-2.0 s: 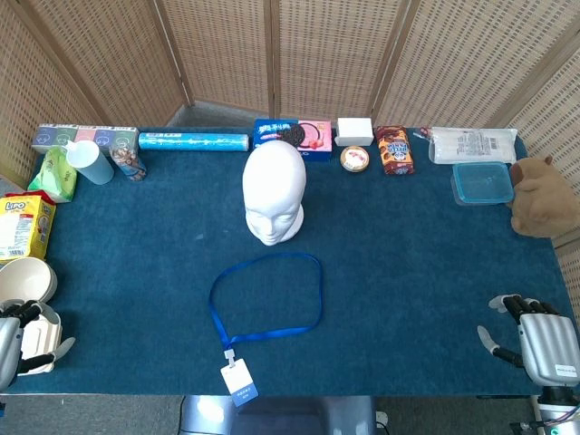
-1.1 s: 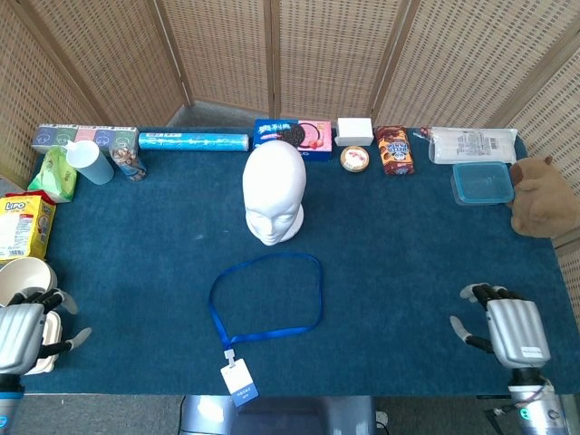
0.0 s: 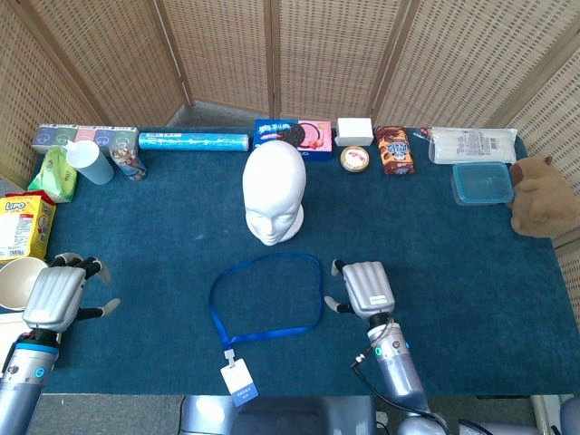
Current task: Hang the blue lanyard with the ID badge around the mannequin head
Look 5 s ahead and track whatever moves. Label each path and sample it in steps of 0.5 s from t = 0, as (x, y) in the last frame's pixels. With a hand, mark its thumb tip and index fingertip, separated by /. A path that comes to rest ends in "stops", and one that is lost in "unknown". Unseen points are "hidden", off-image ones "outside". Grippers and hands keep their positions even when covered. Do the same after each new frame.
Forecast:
left robot hand: (119, 301)/(109, 281) (121, 296)/(111, 277) (120, 298)/(110, 279) (118, 300)/(108, 281) (120, 301)/(111, 283) (121, 302)/(112, 284) (117, 303)/(107, 285) (114, 304)/(103, 286) (112, 303)/(101, 287) (125, 299)/(115, 281) (163, 286)/(156, 268)
right robot hand: (326, 297)/(333, 274) (305, 292)/(313, 269) (304, 277)/(312, 255) (309, 271)/(317, 251) (316, 273)/(324, 254) (318, 272)/(325, 259) (315, 270)/(322, 260) (315, 270)/(321, 262) (318, 269)/(319, 264) (316, 268)/(315, 264) (313, 272)/(312, 268)

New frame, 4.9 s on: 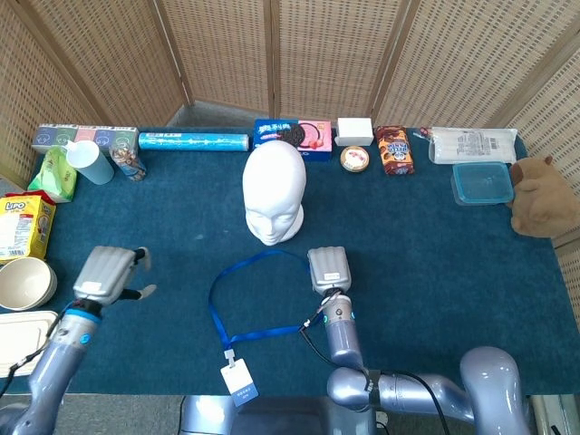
blue lanyard with ID badge: (256, 328) (256, 329) (257, 329) (257, 330) (257, 331) (258, 331) (259, 332) (258, 333) (254, 324) (245, 294) (250, 256)
left robot hand: (155, 286)/(148, 268) (194, 283)/(187, 268) (221, 279)/(214, 267) (227, 279)/(219, 268) (226, 279)/(219, 270) (223, 277)/(218, 271) (221, 275)/(218, 271) (218, 272)/(215, 269) (211, 264)/(205, 262) (200, 244)/(192, 243) (203, 218)/(195, 218)
right robot hand: (313, 271)/(311, 267) (316, 275)/(314, 271) (320, 279)/(318, 275) (323, 281)/(321, 277) (324, 282)/(322, 277) (325, 282)/(324, 277) (325, 282)/(324, 278) (325, 283)/(324, 278) (315, 284)/(316, 278) (303, 275)/(305, 270) (303, 250)/(305, 244)

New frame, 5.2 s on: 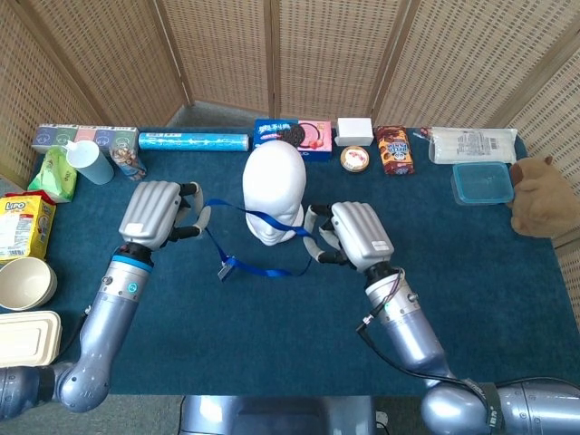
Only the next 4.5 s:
blue lanyard with ID badge: (256, 242) (260, 219) (261, 206) (261, 193) (261, 190) (265, 188) (260, 218) (259, 224) stops
left robot hand: (208, 208)/(200, 208) (214, 189)/(205, 190) (215, 173)/(206, 175) (210, 160)/(202, 164) (210, 156)/(202, 161) (220, 155)/(211, 149) (231, 175)/(211, 122) (207, 193)/(187, 130) (146, 237)/(132, 173) (87, 290)/(73, 228)
right robot hand: (304, 237)/(307, 231) (306, 208)/(309, 202) (306, 179)/(310, 173) (311, 160)/(316, 153) (310, 151)/(313, 145) (308, 144)/(312, 132) (304, 151)/(310, 115) (310, 158)/(317, 116) (357, 205)/(363, 165) (419, 263)/(425, 226)

